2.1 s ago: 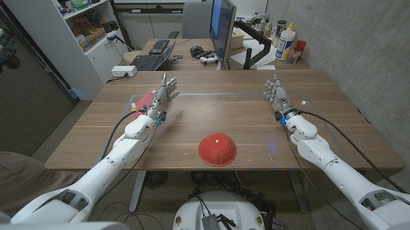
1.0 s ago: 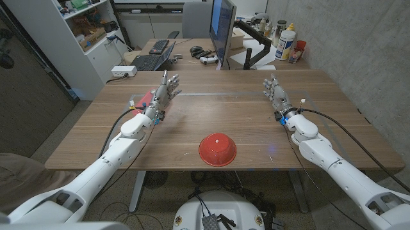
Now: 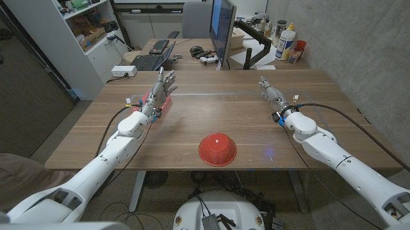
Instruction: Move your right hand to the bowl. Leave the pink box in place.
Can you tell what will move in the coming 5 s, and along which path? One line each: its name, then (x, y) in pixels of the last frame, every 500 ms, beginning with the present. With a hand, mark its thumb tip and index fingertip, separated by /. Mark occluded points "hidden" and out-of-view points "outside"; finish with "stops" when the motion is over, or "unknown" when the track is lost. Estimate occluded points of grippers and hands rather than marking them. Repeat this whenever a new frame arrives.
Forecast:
right robot hand: (262, 77)/(259, 82) (258, 77)/(258, 81) (253, 78)/(256, 82) (248, 80)/(252, 82) (242, 82)/(247, 82) (236, 85)/(243, 83) (232, 89)/(239, 85) (228, 93)/(235, 88) (224, 97)/(230, 91) (222, 100)/(227, 91) (220, 102)/(226, 92)

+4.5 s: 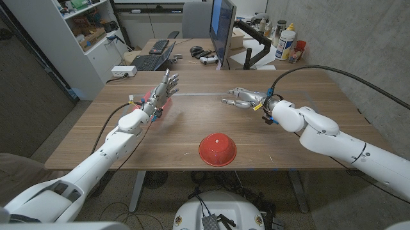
right robot hand: (222, 100)/(227, 91) (220, 102)/(226, 92) (218, 104)/(224, 92) (215, 107)/(222, 93) (212, 111)/(219, 96) (209, 114)/(215, 99) (206, 118)/(212, 102) (203, 120)/(210, 105) (199, 123)/(207, 107) (195, 126)/(203, 109) (192, 130)/(199, 111)

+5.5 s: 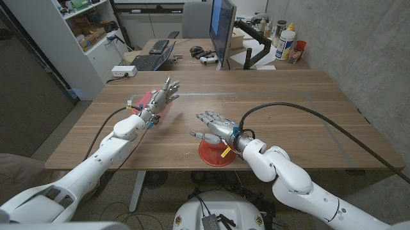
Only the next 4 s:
left robot hand: (169, 77)/(179, 82) (169, 78)/(179, 83) (171, 79)/(180, 83) (172, 79)/(181, 83) (174, 79)/(183, 82) (175, 79)/(184, 82) (176, 79)/(185, 82) stops
right robot hand: (190, 133)/(196, 115) (190, 135)/(196, 118) (191, 137)/(197, 120) (191, 139)/(197, 123) (192, 140)/(198, 124) (193, 141)/(198, 125) stops

